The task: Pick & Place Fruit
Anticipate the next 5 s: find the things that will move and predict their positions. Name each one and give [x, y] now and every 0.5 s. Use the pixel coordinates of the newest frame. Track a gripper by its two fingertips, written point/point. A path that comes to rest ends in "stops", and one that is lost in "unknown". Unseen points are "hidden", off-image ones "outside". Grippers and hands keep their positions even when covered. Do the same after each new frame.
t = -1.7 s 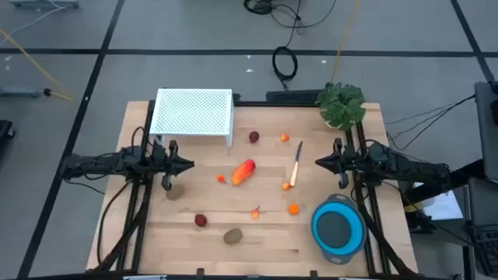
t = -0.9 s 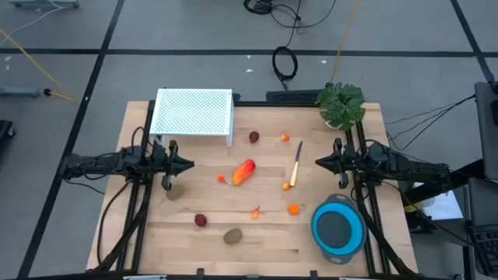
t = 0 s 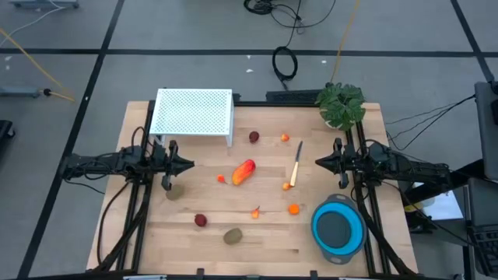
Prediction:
robot's left gripper: [194, 165]/[194, 166] [194, 165]/[194, 166] [194, 164]/[194, 166] [194, 165]/[194, 166] [194, 164]/[194, 166] [187, 157]/[187, 158] [190, 155]/[190, 156] [200, 159]/[199, 160] stops
robot's right gripper: [316, 162]/[316, 162] [315, 162]/[315, 162] [315, 162]/[315, 162] [316, 162]/[316, 162] [316, 162]/[316, 162] [316, 161]/[316, 161] [316, 157]/[316, 157] [315, 158]/[315, 158] [314, 176]/[314, 176] [316, 196]/[316, 196] [323, 205]/[319, 202]

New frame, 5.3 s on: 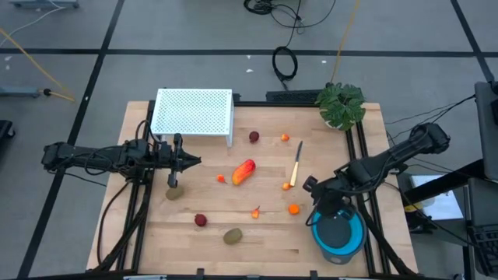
blue and gray colander: [338, 229] [338, 229] [340, 229] [341, 229] [320, 209] [294, 183] [268, 157] [262, 122] [259, 97] [261, 88] [261, 85]
robot's left gripper: [202, 160]/[202, 161] [202, 160]/[201, 161] [202, 160]/[201, 161] [202, 160]/[201, 161] [201, 159]/[201, 160] [197, 154]/[197, 155] [196, 152]/[195, 154] [201, 146]/[201, 147] [214, 126]/[214, 127] [230, 111]/[232, 111] [237, 106]/[240, 107]
robot's right gripper: [323, 212]/[315, 206] [321, 214]/[310, 206] [321, 215]/[312, 208] [321, 212]/[319, 211] [320, 209]/[320, 209] [303, 184]/[303, 184] [283, 135]/[283, 135] [282, 107]/[282, 107] [285, 91]/[285, 91] [289, 84]/[289, 84] [287, 84]/[287, 84]

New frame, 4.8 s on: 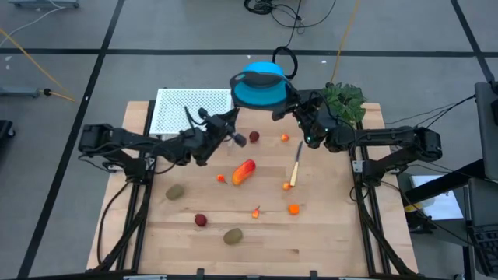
blue and gray colander: [261, 86] [262, 84] [258, 87] [256, 89] [258, 93] [255, 92] [246, 93] [238, 94] [228, 96] [212, 100] [195, 101]
robot's left gripper: [238, 108]/[239, 108] [234, 102]/[242, 106] [235, 98]/[246, 103] [237, 98]/[240, 100] [239, 99]/[239, 99] [237, 97]/[237, 97] [230, 91]/[230, 91] [223, 97]/[223, 97] [217, 104]/[217, 104] [192, 104]/[192, 104] [173, 113]/[173, 113]
robot's right gripper: [287, 84]/[287, 84] [288, 83]/[288, 83] [282, 85]/[282, 85] [278, 89]/[278, 89] [275, 91]/[278, 89] [272, 96]/[281, 91] [281, 101]/[293, 94] [286, 111]/[291, 107] [291, 125]/[291, 125] [302, 137]/[302, 137] [307, 143]/[307, 143]

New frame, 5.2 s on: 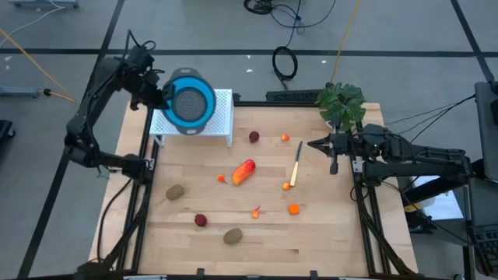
blue and gray colander: [188, 101] [184, 102] [190, 91] [189, 88] [188, 86] [185, 88] [177, 94] [172, 100] [169, 104] [172, 106] [172, 108]
robot's left gripper: [169, 109]/[169, 109] [165, 112]/[165, 112] [171, 106]/[171, 106] [173, 105]/[173, 105] [183, 107]/[183, 107] [182, 110]/[182, 110] [177, 117]/[177, 117] [171, 125]/[171, 124] [169, 125]/[169, 125] [171, 126]/[172, 126] [173, 128]/[174, 125]
robot's right gripper: [308, 144]/[308, 144] [308, 144]/[308, 144] [308, 144]/[308, 144] [316, 143]/[316, 143] [317, 145]/[317, 145] stops

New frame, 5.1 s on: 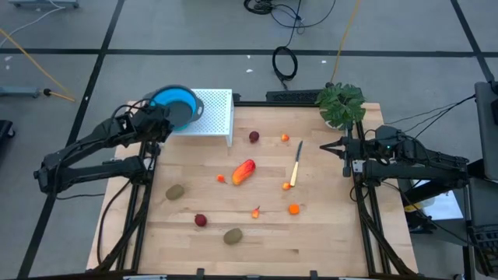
robot's left gripper: [173, 129]/[174, 125] [172, 132]/[175, 122] [176, 126]/[178, 115] [178, 137]/[181, 130] [184, 136]/[186, 133] [203, 151]/[203, 153] [221, 170]/[221, 170] [240, 169]/[240, 169] [252, 171]/[252, 171] [254, 174]/[254, 175] [252, 174]/[257, 178]
robot's right gripper: [320, 147]/[320, 147] [320, 147]/[320, 147] [320, 147]/[320, 147] [320, 147]/[320, 147] [319, 147]/[319, 147] [308, 136]/[308, 136] [305, 136]/[305, 136] [315, 140]/[315, 140] [326, 149]/[326, 149] [329, 154]/[329, 154] [329, 154]/[329, 154]

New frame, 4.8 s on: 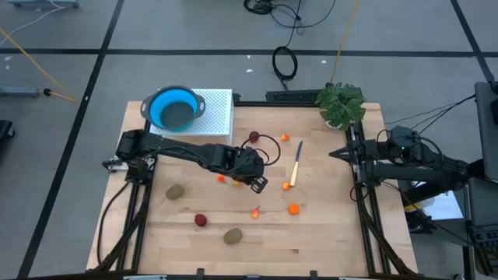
red-orange mango: [244, 172] [244, 172] [244, 172] [244, 172] [244, 172] [244, 172] hidden hidden [260, 173] [277, 178] [291, 181]
robot's left gripper: [253, 175]/[255, 176] [248, 168]/[261, 177] [247, 167]/[261, 180] [239, 167]/[252, 177] [236, 168]/[250, 178] [236, 167]/[250, 177] [235, 172]/[248, 182] [236, 174]/[246, 181] [243, 175]/[253, 182] [277, 176]/[283, 189] [290, 175]/[293, 190]

